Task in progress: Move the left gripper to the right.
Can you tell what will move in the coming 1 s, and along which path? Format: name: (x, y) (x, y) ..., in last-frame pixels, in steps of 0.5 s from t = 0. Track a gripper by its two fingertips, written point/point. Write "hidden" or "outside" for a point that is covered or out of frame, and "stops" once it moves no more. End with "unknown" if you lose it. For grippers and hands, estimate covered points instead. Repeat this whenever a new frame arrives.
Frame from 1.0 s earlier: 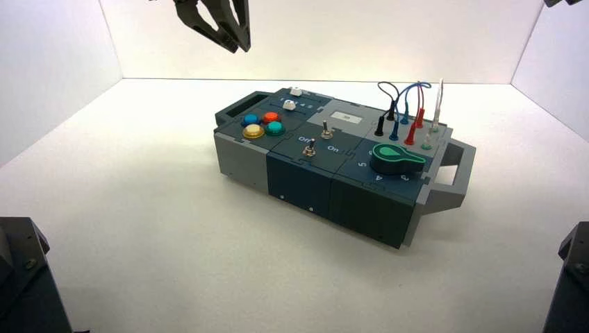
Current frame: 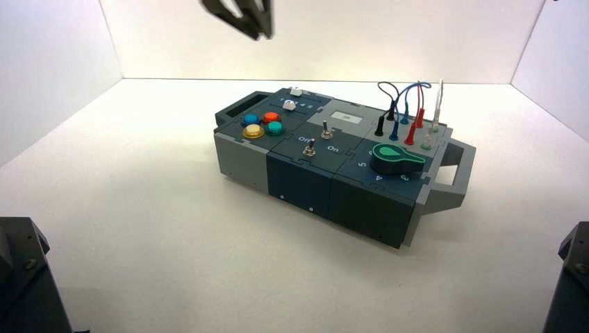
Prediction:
left gripper: (256, 40)/(270, 39) (318, 43)/(331, 42) (374, 40)/(389, 38)

